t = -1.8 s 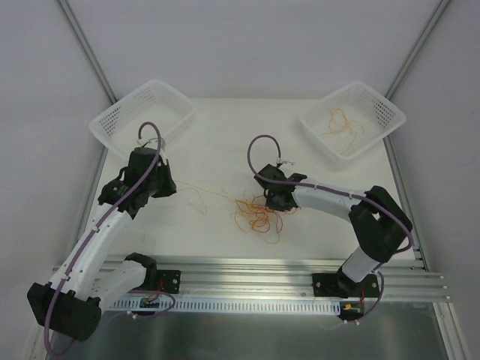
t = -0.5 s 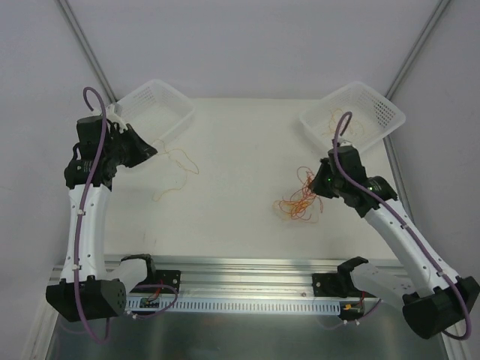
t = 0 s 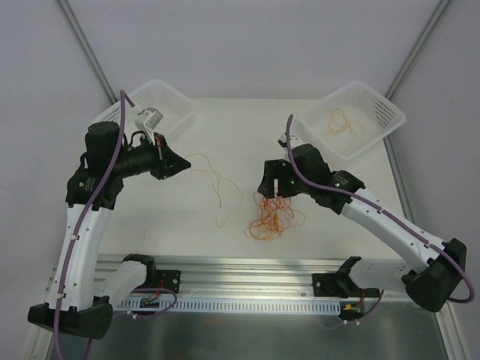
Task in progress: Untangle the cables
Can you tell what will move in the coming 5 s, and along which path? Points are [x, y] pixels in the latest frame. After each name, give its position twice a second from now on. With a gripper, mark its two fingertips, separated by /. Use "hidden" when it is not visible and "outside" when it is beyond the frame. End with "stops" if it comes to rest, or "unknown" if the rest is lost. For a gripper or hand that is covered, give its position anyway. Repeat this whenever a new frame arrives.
thin yellow cable: [217, 187] [207, 192] [211, 201] [209, 200] [212, 208] [210, 195] [215, 196] [217, 200] [222, 201] [238, 169] [305, 110]
robot's left gripper: [190, 162]/[191, 162] [196, 171]/[196, 171] [199, 175]/[199, 175] [199, 176]/[200, 177] [196, 172]/[197, 173] [196, 172]/[197, 172] [198, 175]/[198, 175] [200, 177]/[200, 177] [201, 178]/[201, 179] [192, 175]/[205, 183] [184, 201]/[204, 205]
robot's right gripper: [259, 189]/[279, 186] [226, 197]/[242, 186] [212, 192]/[227, 180] [203, 189]/[214, 180] [205, 190]/[214, 179] [210, 195]/[218, 184] [211, 189]/[221, 177] [206, 190]/[216, 177] [210, 180]/[211, 180] [241, 156]/[241, 156] [329, 89]/[329, 89]

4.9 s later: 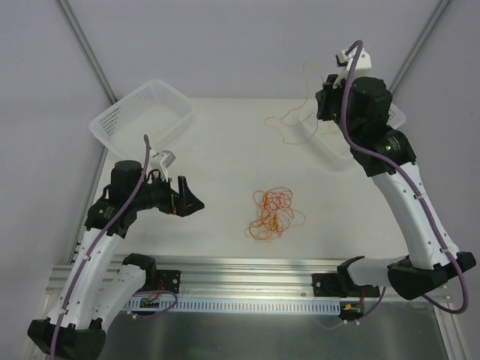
orange and yellow cable tangle: [272, 214] [272, 214] [272, 214] [272, 214] [266, 217] [252, 222] [236, 221] [240, 221] [247, 220] stops
thin yellow cable: [299, 111] [346, 101] [345, 124] stops
thin yellow cable: [270, 221] [270, 221] [270, 221] [270, 221] [263, 222] [248, 224] [234, 223] [237, 223] stops
thin orange cable: [273, 211] [273, 211] [273, 211] [273, 211] [267, 214] [254, 220] [238, 220] [242, 220] [248, 218] stops
robot's left gripper: [185, 198]/[204, 203] [182, 208]/[203, 210] [184, 211]/[205, 210] [189, 216]/[209, 213] [197, 216]/[217, 213] [198, 214]/[218, 212] [201, 219]/[222, 219] [205, 229]/[226, 227] [206, 225]/[224, 223] [208, 212]/[223, 213] [222, 212]/[224, 213]
robot's right gripper: [318, 94]/[318, 94] [365, 75]/[365, 75] [355, 106]/[363, 108] [344, 97]/[368, 106] [299, 189]/[319, 194] [254, 220]/[272, 217] [243, 215]/[262, 210] [238, 219]/[256, 212] [247, 220]/[247, 220] [251, 222]/[251, 222] [251, 221]/[251, 221]

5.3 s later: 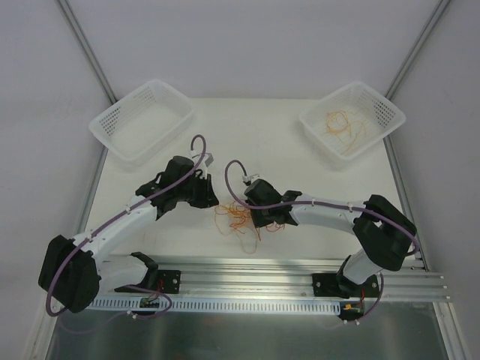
orange and yellow cable tangle: [248, 220] [280, 203] [287, 200] [273, 208] [266, 214] [266, 214] [266, 214] [266, 214] [264, 214] [259, 214] [265, 210]
thin yellow cable: [240, 222] [240, 186] [220, 162] [209, 172] [215, 207] [217, 207] [217, 207] [219, 210] [218, 220] [216, 226] [209, 207]
thin orange cable: [250, 219] [281, 202] [288, 199] [276, 208] [269, 214] [269, 214] [269, 214] [269, 214] [265, 214] [260, 213] [265, 207]
robot's left gripper: [217, 201]/[218, 201] [166, 150]/[167, 150] [128, 105]/[130, 104] [120, 114]/[121, 113] [160, 194]/[168, 193] [186, 192]/[207, 200] [222, 183]/[234, 198] [239, 198]/[241, 201] [240, 202]/[240, 202] [234, 209]/[235, 210] [207, 180]/[208, 180]
robot's right gripper: [255, 221]/[255, 221] [300, 204]/[300, 204] [320, 204]/[320, 204] [320, 217]/[320, 217] [295, 209]/[311, 211] [284, 208]/[307, 206] [277, 210]/[300, 209] [275, 209]/[298, 211] [267, 207]/[289, 212] [251, 205]/[265, 207] [279, 207]/[279, 207]

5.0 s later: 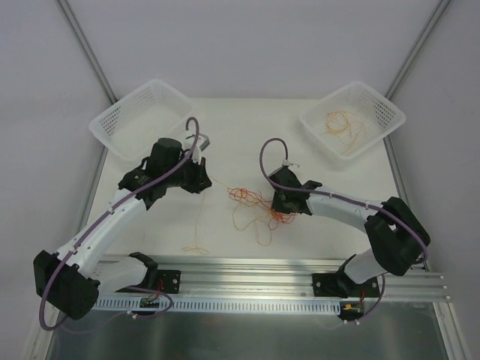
orange and yellow cable tangle: [263, 209] [300, 216] stops
thin yellow cable: [211, 209] [177, 169] [187, 178] [204, 184] [215, 189] [213, 193] [219, 193] [227, 193] [259, 182] [312, 143] [343, 121]
thin orange cable: [263, 206] [297, 215] stops
robot's left gripper: [211, 183]/[212, 183] [161, 148]/[162, 148] [176, 145]/[177, 145] [202, 160]/[203, 160] [220, 166]/[220, 166] [222, 159]/[223, 160] [223, 158]/[224, 158] [217, 156]/[220, 157] [199, 154]/[223, 160] [191, 193]/[215, 200] [189, 204]/[214, 209]
robot's right gripper: [276, 207]/[276, 207] [316, 201]/[316, 201] [296, 198]/[307, 199] [257, 188]/[280, 176] [224, 181]/[244, 162] [204, 186]/[221, 166] [201, 186]/[214, 174] [216, 181]/[216, 181] [248, 174]/[248, 174] [323, 112]/[323, 112] [354, 87]/[354, 87]

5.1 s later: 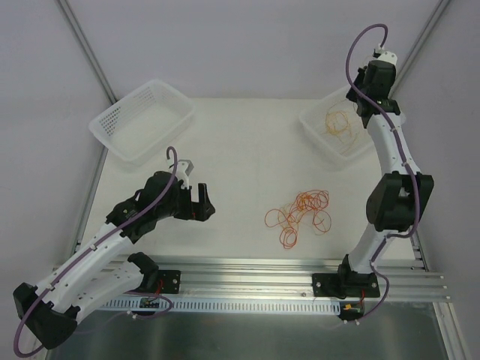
orange and yellow cable tangle: [300, 215] [300, 215] [300, 215] [300, 215] [289, 210] [249, 199] [249, 210] [253, 214] [253, 214] [255, 216] [256, 218]
thin orange cable: [299, 215] [299, 215] [299, 215] [299, 215] [286, 210] [248, 195] [246, 203] [250, 207] stops
robot's left gripper: [190, 205]/[214, 209] [192, 212]/[216, 214] [197, 216]/[221, 218] [202, 218]/[225, 220] [203, 218]/[226, 219] [203, 217]/[226, 218] [204, 215]/[226, 217] [205, 203]/[228, 210] [225, 179]/[242, 191] [237, 186]/[241, 190] [235, 189]/[235, 189]
robot's right gripper: [355, 89]/[355, 89] [342, 99]/[365, 108] [311, 167]/[333, 176] [309, 215]/[318, 217] [288, 200]/[288, 200] [263, 174]/[263, 174] [272, 208]/[273, 208] [265, 218]/[287, 215] [266, 213]/[292, 210] [261, 214]/[287, 211] [247, 210]/[271, 209]

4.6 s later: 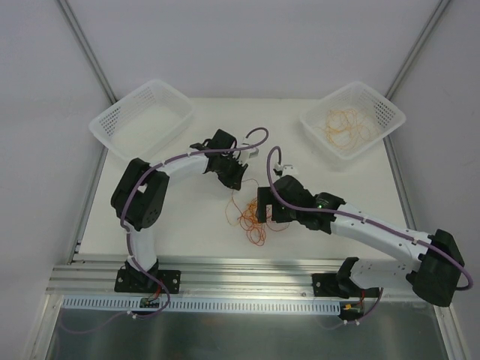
orange and yellow cable tangle: [255, 216] [257, 219] [270, 213] [282, 212] [289, 211] [288, 214] [285, 216] [283, 218] stops
thin orange cable: [251, 208] [247, 208] [241, 193] [234, 171] [228, 157] [226, 165] [227, 190] [229, 216] [229, 222] stops
robot's left gripper: [240, 188]/[240, 189] [232, 189]/[233, 189] [195, 161]/[195, 161] [174, 124]/[175, 124] [161, 101]/[162, 101] [180, 143]/[181, 143] [176, 198]/[199, 200] [227, 200]/[240, 219] [249, 206]/[255, 221] [257, 221]/[258, 222] [260, 216]/[260, 216]
robot's right gripper: [257, 214]/[282, 212] [248, 210]/[265, 210] [279, 210]/[279, 210] [292, 209]/[294, 209] [297, 214]/[305, 216] [288, 208]/[306, 210] [270, 206]/[293, 203] [275, 203]/[298, 202] [284, 204]/[310, 205] [284, 203]/[310, 206] [270, 204]/[288, 210]

